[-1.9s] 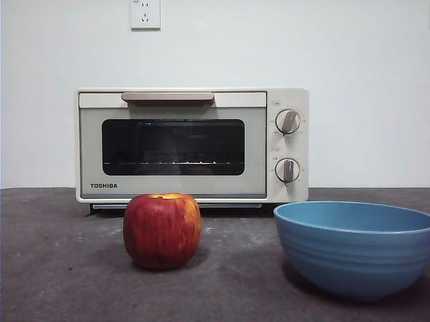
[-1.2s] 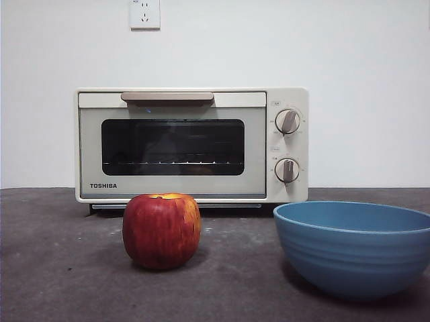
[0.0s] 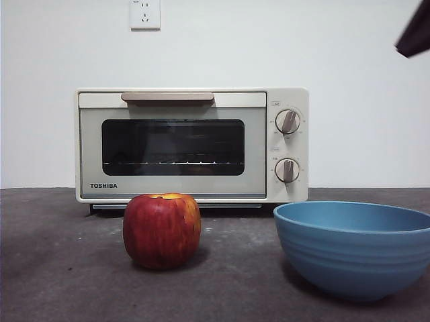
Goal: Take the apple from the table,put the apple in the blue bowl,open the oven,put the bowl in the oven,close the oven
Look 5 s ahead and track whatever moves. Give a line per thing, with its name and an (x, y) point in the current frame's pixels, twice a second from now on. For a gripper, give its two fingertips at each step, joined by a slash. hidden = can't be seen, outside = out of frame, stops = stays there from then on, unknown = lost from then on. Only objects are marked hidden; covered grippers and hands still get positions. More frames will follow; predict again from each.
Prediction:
red apple: (162, 231) (162, 231) (162, 231) (162, 231) (162, 231) (176, 214) (239, 120) (303, 148) (336, 225) (340, 239) (340, 237)
left gripper: outside outside outside outside outside outside outside outside outside (13, 42)/(17, 36) (65, 45)/(68, 40)
right gripper: (366, 0)/(400, 52) (354, 30)/(392, 89) (254, 72)/(306, 120) (169, 144)/(234, 167) (121, 210)/(194, 211) (140, 225)/(212, 215) (205, 129)/(277, 123) (269, 162)/(342, 148) (302, 232)/(366, 214) (343, 175)/(399, 158) (398, 145)/(427, 128)

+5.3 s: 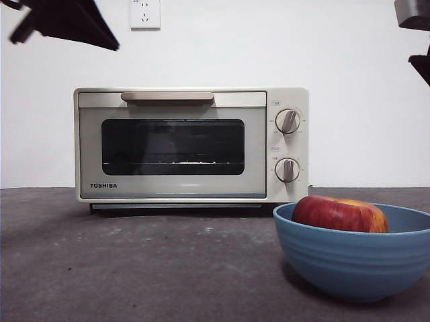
red apple: (340, 237) (340, 237) (340, 237) (340, 237) (340, 237) (340, 237) (340, 237) (340, 237) (340, 237) (334, 225) (289, 159)
blue bowl: (356, 249) (356, 249) (356, 249) (356, 249) (356, 249) (356, 249) (356, 249) (356, 249) (356, 249) (348, 236) (293, 172)
oven door with glass window: (173, 144) (173, 144) (173, 144) (173, 144) (167, 147) (158, 182) (155, 209) stops
left gripper: (116, 49)/(118, 45) (145, 79)/(147, 75) (150, 90)/(153, 87) (154, 93)/(157, 91) (169, 109)/(174, 106) (143, 138)/(149, 135) (104, 102)/(110, 99) (45, 72)/(50, 67) outside outside outside
right gripper: (429, 158)/(429, 141) (429, 156)/(429, 140) (429, 155)/(429, 140) (429, 155)/(429, 141) (429, 154)/(429, 141) (424, 154)/(429, 145) (407, 172)/(429, 170) (387, 213)/(424, 215) (390, 230)/(417, 233) (396, 231)/(413, 232) (341, 163)/(353, 164)

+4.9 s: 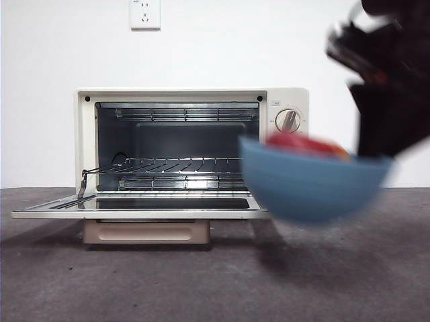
red apple: (307, 168) (221, 120) (200, 133) (200, 137) (205, 140) (204, 140) (205, 141) (206, 141) (206, 141) (209, 136) hidden
blue bowl: (314, 181) (212, 134) (193, 141) (193, 144) (199, 147) (200, 148) (200, 148) (200, 148) (200, 148) (204, 143) (204, 142)
oven door with glass window: (155, 209) (155, 209) (155, 209) (155, 209) (155, 209) (155, 209) (155, 209) (155, 209) (155, 209) (157, 192) (169, 153)
left gripper: outside outside (2, 66)/(7, 60) (7, 66)/(13, 59) (5, 68)/(12, 61) (5, 69)/(11, 62) (4, 71)/(11, 64) (9, 148)/(13, 143) (31, 222)/(34, 218) (52, 208)/(55, 203) (80, 147)/(81, 143)
right gripper: (363, 172)/(376, 173) (254, 129)/(260, 130) (231, 139)/(234, 142) (227, 143)/(230, 146) (231, 142)/(235, 146) (228, 134)/(241, 141) (234, 79)/(251, 85) (267, 7)/(285, 15) (339, 21)/(358, 31) (346, 11)/(365, 22) (354, 14)/(373, 24)

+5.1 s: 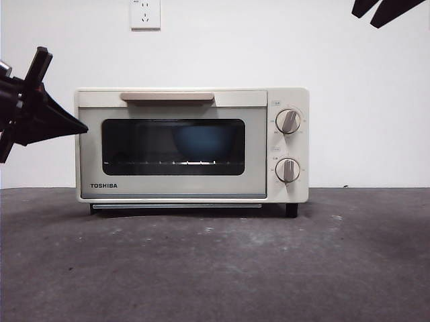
left gripper: (86, 131)/(87, 128) (91, 123)/(93, 119) (77, 97)/(80, 93) (41, 65)/(46, 59) (33, 52)/(37, 46) (33, 50)/(38, 44) outside outside outside outside outside
right gripper: (356, 15)/(375, 26) (346, 12)/(364, 23) (310, 10)/(327, 23) (294, 23)/(304, 32) (306, 24)/(310, 29) (310, 26)/(314, 30) stops

